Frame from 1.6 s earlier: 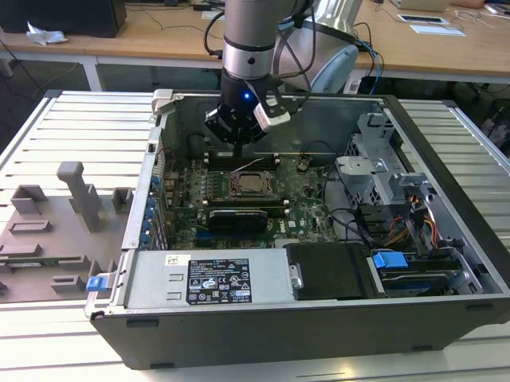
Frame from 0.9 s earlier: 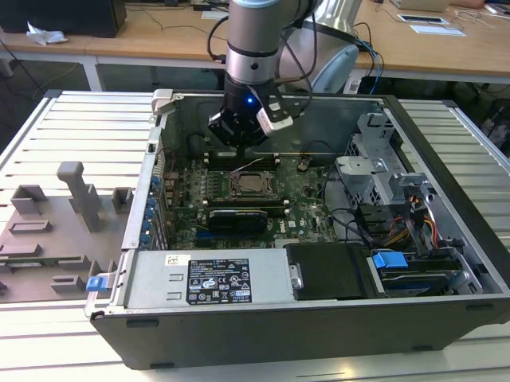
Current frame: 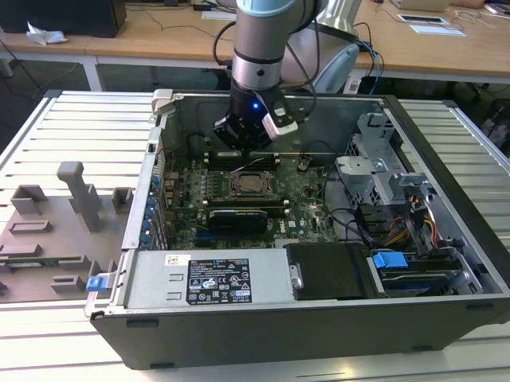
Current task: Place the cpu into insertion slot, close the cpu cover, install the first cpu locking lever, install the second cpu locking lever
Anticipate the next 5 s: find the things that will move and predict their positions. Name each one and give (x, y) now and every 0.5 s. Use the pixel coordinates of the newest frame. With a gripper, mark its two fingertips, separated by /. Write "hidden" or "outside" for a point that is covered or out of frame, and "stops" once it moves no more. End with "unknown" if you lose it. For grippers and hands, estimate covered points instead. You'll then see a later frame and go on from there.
gripper: (245, 164)/(244, 164) (248, 166)/(248, 166) (256, 170)/(256, 170) (258, 171)/(257, 171) (258, 171)/(257, 171) (258, 171)/(258, 171) (258, 172)/(257, 172) (258, 168)/(258, 168) (258, 174)/(258, 174) (259, 181)/(258, 181) (259, 179)/(259, 179)

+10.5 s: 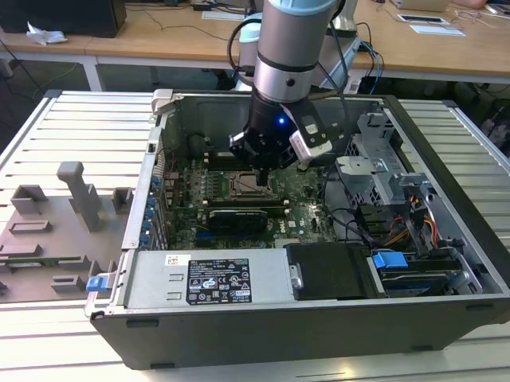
gripper: (262, 184)/(261, 184) (259, 183)/(259, 183) (255, 183)/(255, 183) (247, 187)/(247, 187) (237, 192)/(237, 192) (235, 199)/(235, 199) (234, 200)/(234, 200) (228, 199)/(228, 199) stops

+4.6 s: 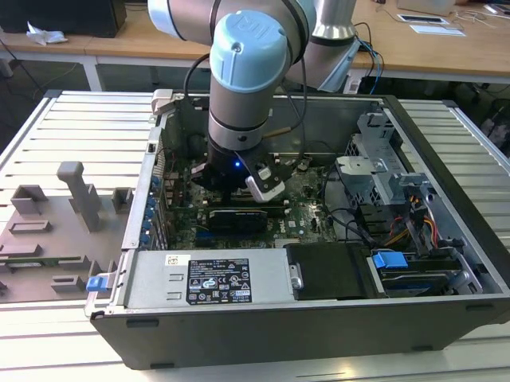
gripper: (227, 198)/(227, 198) (227, 197)/(227, 197) (227, 199)/(227, 199) (227, 200)/(227, 200) (227, 199)/(227, 200) (227, 198)/(227, 198) (227, 198)/(227, 198) (227, 195)/(227, 195) (241, 193)/(240, 193) (246, 191)/(245, 191) (248, 190)/(248, 190)

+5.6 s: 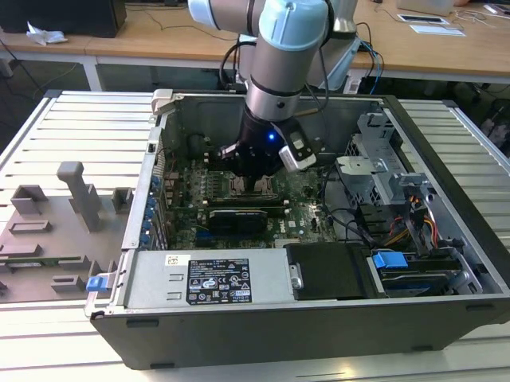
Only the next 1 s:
gripper: (250, 189)/(249, 189) (250, 184)/(250, 184) (251, 176)/(250, 176)

